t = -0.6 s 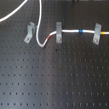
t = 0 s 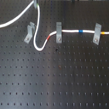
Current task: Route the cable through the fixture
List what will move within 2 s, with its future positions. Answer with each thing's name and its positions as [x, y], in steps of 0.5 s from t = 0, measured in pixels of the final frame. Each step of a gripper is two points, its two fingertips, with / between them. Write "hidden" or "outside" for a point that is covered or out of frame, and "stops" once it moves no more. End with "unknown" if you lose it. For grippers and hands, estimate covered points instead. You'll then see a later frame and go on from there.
white cable: [42, 49] [41, 49] [41, 48] [42, 46] [43, 43]
robot gripper: [35, 8]/[37, 6] [30, 14]/[32, 11] [30, 16]/[31, 14] [28, 16]/[30, 14] [25, 15]/[27, 13]

